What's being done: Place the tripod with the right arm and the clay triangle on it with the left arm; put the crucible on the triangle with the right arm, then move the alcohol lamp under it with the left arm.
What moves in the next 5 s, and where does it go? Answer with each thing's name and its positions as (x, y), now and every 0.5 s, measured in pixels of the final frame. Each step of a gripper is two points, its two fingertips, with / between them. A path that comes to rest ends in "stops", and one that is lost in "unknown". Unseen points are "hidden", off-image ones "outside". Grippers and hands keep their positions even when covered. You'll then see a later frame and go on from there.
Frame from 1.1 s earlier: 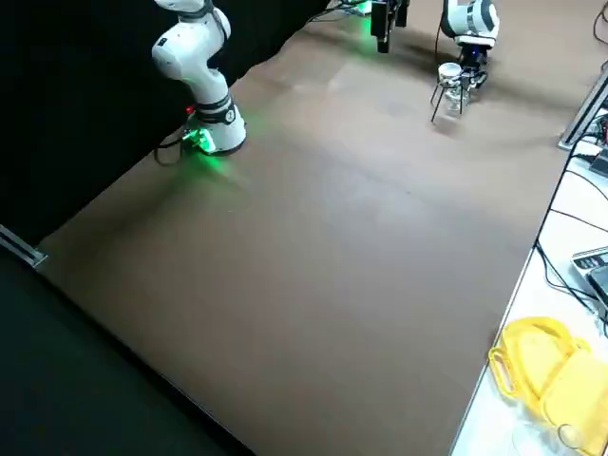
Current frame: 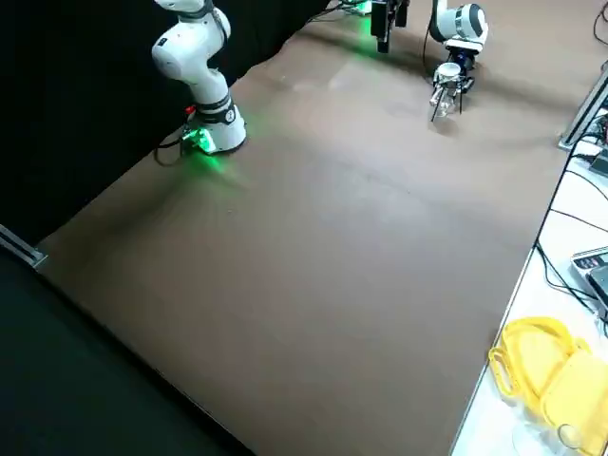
robot's left gripper: (438, 95)/(453, 98) (464, 81)/(490, 83) (496, 47)/(523, 51) (517, 10)/(543, 16) outside outside outside outside stops
robot's right gripper: (384, 51)/(399, 28) (384, 51)/(399, 28) (387, 48)/(400, 24) (393, 52)/(403, 29) (399, 64)/(406, 42) (404, 69)/(410, 47) (414, 71)/(418, 48) (426, 74)/(430, 50) (436, 75)/(443, 60) (441, 53)/(449, 38) (406, 49)/(417, 33)

